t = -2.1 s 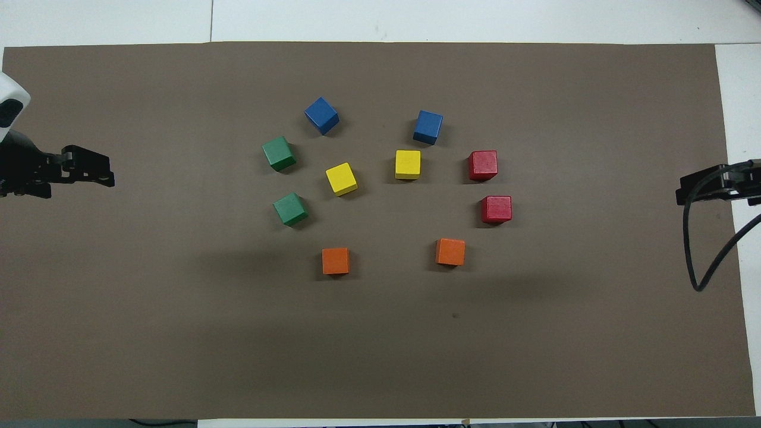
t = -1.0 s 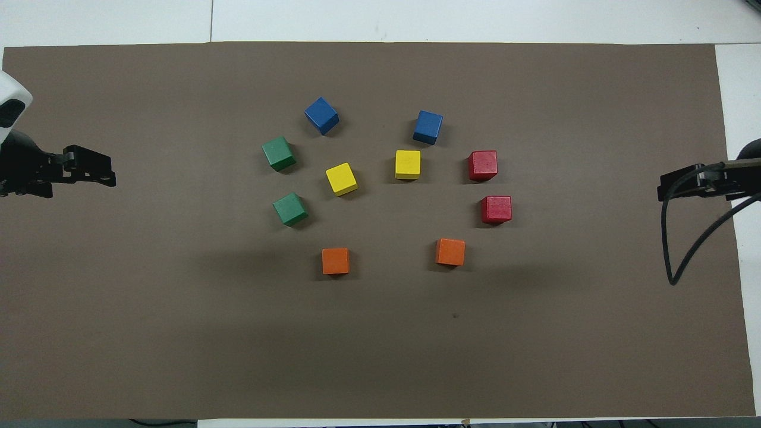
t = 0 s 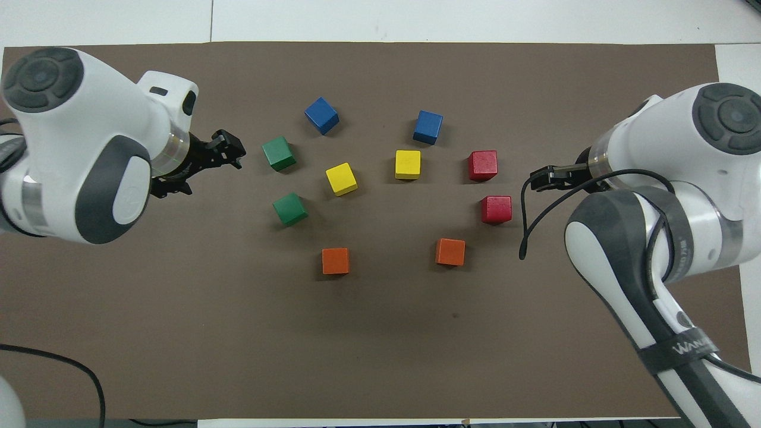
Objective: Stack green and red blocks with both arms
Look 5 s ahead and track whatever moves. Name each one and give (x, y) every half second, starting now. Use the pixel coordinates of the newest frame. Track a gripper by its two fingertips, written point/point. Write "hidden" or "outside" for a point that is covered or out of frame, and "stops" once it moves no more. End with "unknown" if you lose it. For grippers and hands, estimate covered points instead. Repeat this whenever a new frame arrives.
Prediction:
green block: (289, 209) (289, 209) (289, 209) (289, 209) (289, 209) (289, 209) (289, 209) (260, 204) (213, 197) (138, 192) (142, 196)
red block: (496, 209) (496, 209) (496, 209) (496, 209) (496, 209) (496, 209) (496, 209) (496, 209) (496, 209) (506, 206) (546, 180)
robot's left gripper: (234, 162)/(189, 186) (285, 170)/(246, 196) (301, 181)/(264, 205) (302, 186)/(264, 207) (305, 190)/(267, 210) (305, 194)/(269, 214) (306, 195)/(272, 213) (285, 199)/(263, 209) (174, 186)/(149, 191) (144, 190)/(118, 192) (156, 194)/(131, 196)
robot's right gripper: (592, 183)/(541, 185) (557, 183)/(511, 186) (524, 184)/(480, 185) (522, 186)/(479, 188) (526, 194)/(483, 195) (526, 194)/(484, 194) (523, 200)/(481, 201) (524, 207)/(483, 208) (521, 208)/(481, 209) (512, 207)/(488, 208) (570, 176)/(545, 177)

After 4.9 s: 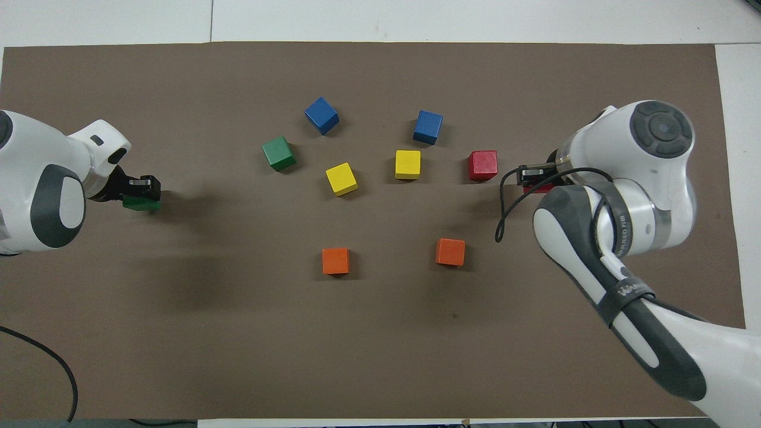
red block: (539, 181) (601, 179) (596, 183) (591, 186) (589, 188) (588, 188) (587, 189) (586, 189) (586, 189) (586, 189) hidden
robot's left gripper: (155, 194)/(130, 196) (158, 194)/(133, 196) (158, 195)/(134, 197) (160, 195)/(135, 197) (156, 177)/(113, 181) (201, 144)/(159, 158) (266, 126)/(226, 144) (289, 131)/(250, 149) (294, 142)/(257, 159) (295, 142)/(259, 161) (289, 149)/(267, 162)
robot's right gripper: (559, 178)/(534, 179) (615, 178)/(590, 180) (608, 180)/(583, 182) (605, 184)/(581, 185) (603, 186)/(579, 188) (602, 188)/(578, 189) (601, 188)/(577, 189) (601, 188)/(577, 190) (612, 187)/(571, 190) (612, 167)/(567, 173) (549, 158)/(502, 164)

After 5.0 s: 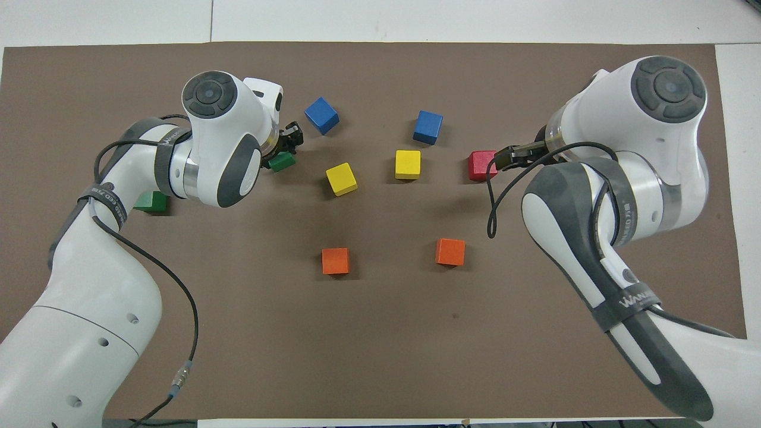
green block: (278, 153) (208, 152) (138, 164) (115, 184) (118, 191) (125, 192) (128, 194) stops
red block: (483, 165) (483, 165) (483, 165) (483, 165) (483, 165) (483, 165) hidden hidden hidden (577, 136) (593, 162)
robot's left gripper: (288, 150)/(267, 162) (220, 146)/(194, 156) (149, 170)/(121, 173) (127, 185)/(100, 187) (131, 189)/(104, 192) (140, 192)/(115, 194) (143, 194)/(118, 196) (145, 195)/(119, 197) (154, 199)/(115, 202) (153, 194)/(109, 197) (126, 182)/(78, 185)
robot's right gripper: (548, 158)/(501, 165) (520, 149)/(476, 157) (503, 152)/(461, 158) (513, 153)/(471, 156) (511, 156)/(470, 156) (508, 157)/(467, 157) (506, 160)/(465, 160) (495, 163)/(472, 163) (516, 147)/(492, 146) (590, 132)/(563, 133) (600, 165)/(574, 166)

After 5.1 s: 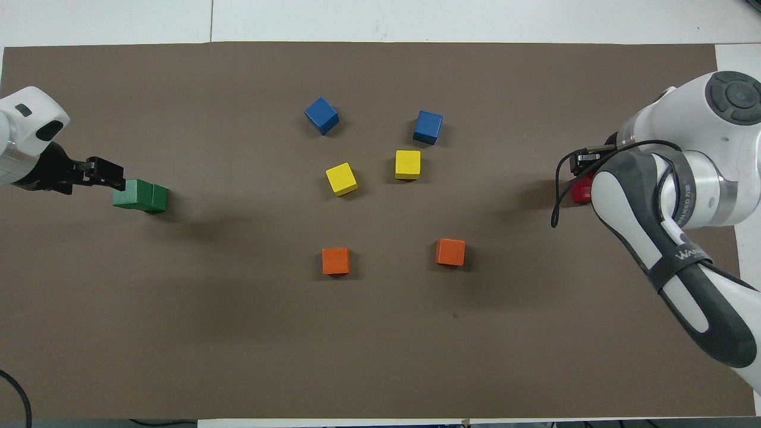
red block: (597, 168) (606, 180) (604, 184) stops
robot's left gripper: (120, 183)/(70, 187) (91, 198)/(34, 202) (95, 203)/(37, 208) (101, 202)/(42, 208) (101, 203)/(43, 208) (101, 204)/(43, 209) (103, 206)/(44, 211) (112, 200)/(52, 203) stops
robot's right gripper: (603, 169)/(577, 169) (615, 178)/(589, 179) (612, 179)/(587, 180) (608, 180)/(583, 183) (609, 181)/(585, 184) (610, 182)/(585, 185) (610, 183)/(585, 186) (614, 182)/(582, 186) (622, 179)/(578, 185) (629, 161)/(583, 166) (687, 165)/(628, 171)

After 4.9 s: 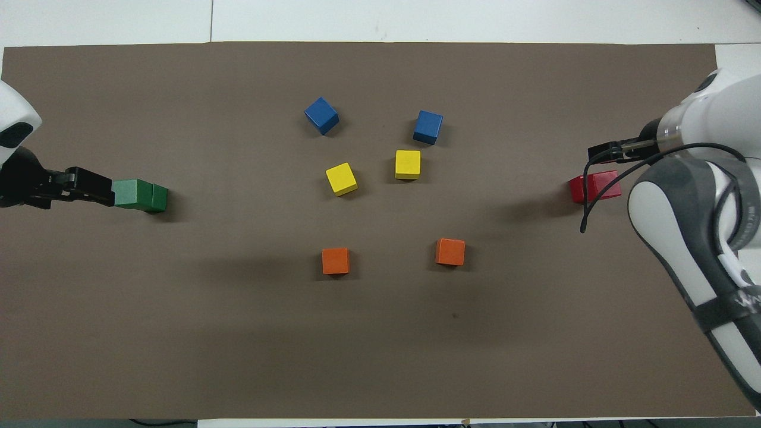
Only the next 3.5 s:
robot's right gripper: (669, 158)/(613, 164) (724, 184)/(659, 189) (747, 182)/(681, 184) (734, 176)/(668, 181) (734, 177)/(667, 182) (744, 179)/(676, 183) (754, 182)/(685, 185) (752, 193)/(684, 196)

